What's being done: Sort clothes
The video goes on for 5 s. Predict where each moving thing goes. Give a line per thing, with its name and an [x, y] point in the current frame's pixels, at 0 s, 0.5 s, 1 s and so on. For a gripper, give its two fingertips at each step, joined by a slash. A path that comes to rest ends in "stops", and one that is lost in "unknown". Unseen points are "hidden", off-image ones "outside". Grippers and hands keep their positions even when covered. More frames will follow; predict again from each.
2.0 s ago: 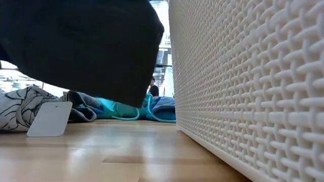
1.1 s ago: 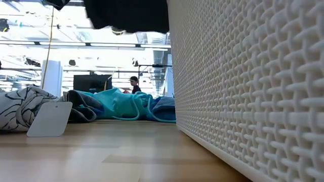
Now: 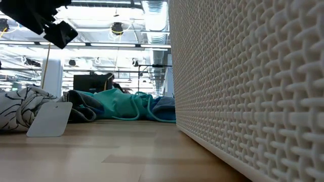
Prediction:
robot's left gripper: [62, 46]/[40, 33] [58, 48]/[33, 35] [64, 41]/[40, 28] [64, 42]/[40, 28] [64, 42]/[40, 28] [64, 42]/[41, 29] [65, 43]/[43, 29] [68, 44]/[47, 32] [68, 45]/[48, 32] [68, 50]/[49, 39] [71, 76]/[57, 71]
robot's right gripper: [212, 5]/[214, 5] [228, 35]/[230, 34] [224, 68]/[226, 67] [220, 69]/[221, 70] [221, 69]/[224, 71] [219, 46]/[222, 51] [221, 37]/[223, 40] [219, 66]/[219, 66] [218, 90]/[219, 91] [212, 49]/[213, 51] outside

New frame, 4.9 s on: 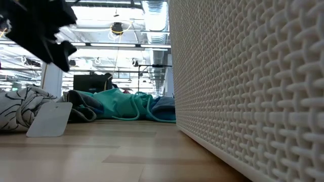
gray sock with blue toe: [84, 103] [84, 103] [87, 102] [94, 52] [100, 3] hidden hidden hidden hidden hidden hidden
gray sock with blue toe: [79, 114] [79, 114] [82, 115] [86, 115] [90, 115] stops
robot's left gripper: [68, 70]/[52, 63] [79, 93]/[72, 96] [83, 100]/[82, 100] [115, 40]/[115, 40] outside outside outside outside outside [114, 15]/[107, 13] [94, 71]/[87, 72]
robot's right gripper: outside/[213, 7] outside outside outside outside outside outside outside outside outside [194, 17]/[194, 17]

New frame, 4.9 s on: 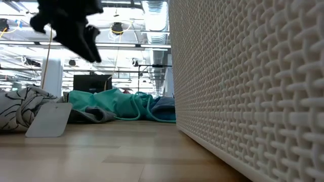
gray sock with blue toe: [90, 115] [90, 115] [90, 115] [90, 115] [90, 115] [90, 115] [91, 115] [94, 115] [100, 110] [108, 100] [108, 55]
robot's left gripper: [99, 62]/[92, 62] [87, 89]/[80, 91] [94, 86]/[88, 87] [93, 85]/[86, 86] [90, 86]/[82, 87] [90, 86]/[82, 87] [91, 88]/[82, 91] [99, 112]/[91, 118] [105, 108]/[105, 108] [113, 81]/[113, 81] [112, 19]/[112, 19]
robot's right gripper: [192, 12]/[192, 12] [211, 38]/[211, 38] [229, 51]/[229, 51] [234, 55]/[234, 55] [242, 59]/[242, 59] [244, 61]/[247, 60] [238, 61]/[247, 59] [221, 50]/[228, 51] [212, 33]/[219, 39] outside/[201, 6] outside

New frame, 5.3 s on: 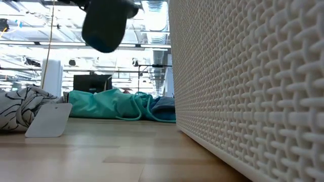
gray sock with blue toe: [107, 23] [99, 18] [90, 14] [95, 12] [103, 11] [130, 8] [161, 4] hidden hidden hidden hidden
robot's left gripper: outside outside outside outside outside outside [80, 38]/[67, 33] [40, 69]/[25, 62] outside outside outside
robot's right gripper: outside outside outside outside outside outside outside [213, 7]/[213, 7] [234, 26]/[234, 26] [248, 35]/[248, 35] [256, 45]/[256, 45]

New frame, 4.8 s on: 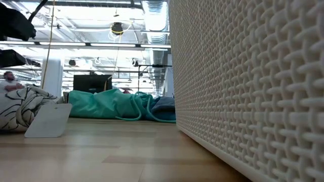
black sock with teal patch: hidden hidden [4, 88] [26, 61] [54, 43] [84, 22] [110, 4] [123, 1] [130, 1] [137, 3] hidden
robot's left gripper: outside outside outside [37, 48]/[36, 48] [61, 29]/[60, 29] [84, 5]/[83, 5] outside outside outside outside outside
robot's right gripper: [253, 42]/[253, 42] [260, 51]/[261, 50] [261, 52]/[263, 51] [258, 51]/[261, 51] [236, 27]/[240, 29] outside outside outside outside outside outside

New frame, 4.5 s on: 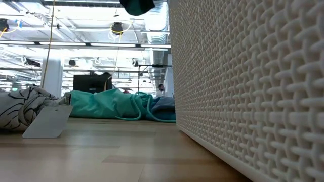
robot's left gripper: outside outside [108, 8]/[102, 8] [100, 21]/[93, 22] [99, 53]/[95, 57] [107, 69]/[104, 73] [108, 82]/[104, 86] [111, 98]/[106, 103] [113, 119]/[109, 125] [116, 122]/[115, 124] [112, 119]/[112, 119]
robot's right gripper: outside outside outside [193, 4]/[193, 4] [206, 29]/[206, 29] [220, 51]/[220, 51] [231, 68]/[232, 68] [230, 68]/[234, 68] [227, 67]/[236, 68] [222, 64]/[229, 66] [220, 63]/[228, 63]

